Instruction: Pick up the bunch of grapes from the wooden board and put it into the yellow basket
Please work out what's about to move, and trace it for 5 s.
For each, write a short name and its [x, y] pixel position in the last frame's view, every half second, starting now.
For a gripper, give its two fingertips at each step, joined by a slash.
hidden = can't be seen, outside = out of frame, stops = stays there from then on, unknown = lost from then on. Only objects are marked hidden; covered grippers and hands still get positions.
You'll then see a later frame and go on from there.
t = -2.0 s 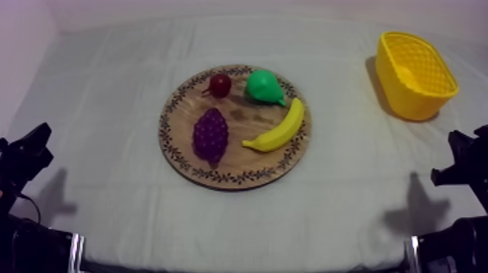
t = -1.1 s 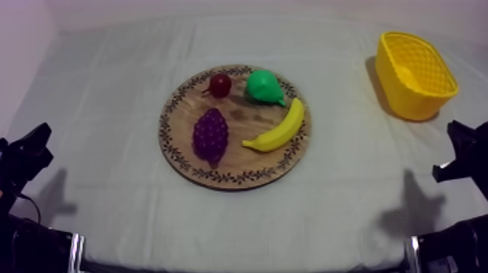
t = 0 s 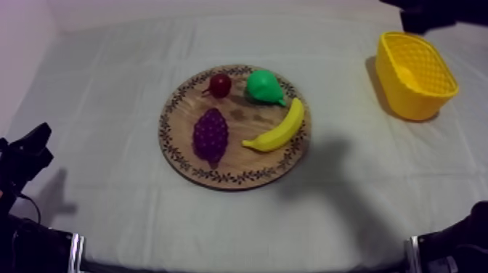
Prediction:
purple bunch of grapes: [210, 136] [210, 136] [210, 136] [210, 136] [210, 136] [210, 136] [210, 136] [210, 136] [215, 126] [223, 109] [248, 83]
robot's right gripper: outside outside outside [198, 22]/[198, 22] [189, 59]/[207, 53] [167, 78]/[231, 55] [183, 120]/[236, 95] [186, 134]/[234, 112] [188, 135]/[233, 114] [193, 127]/[226, 112] [219, 71]/[257, 57]

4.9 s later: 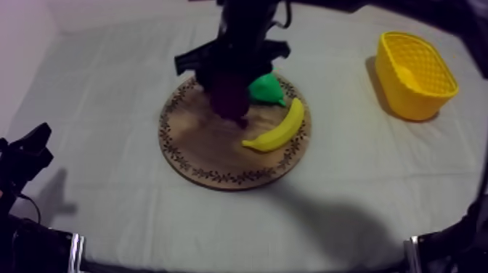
purple bunch of grapes: [229, 95] [325, 36] [416, 0] [449, 8] [434, 43] [425, 57] [415, 70] [412, 75] stops
robot's right gripper: [209, 88]/[246, 73] outside outside outside [421, 31]/[446, 32] [405, 60]/[431, 59] [411, 45]/[444, 45] [450, 27]/[480, 30] [473, 32]/outside [473, 76]/outside [458, 125]/[472, 124]

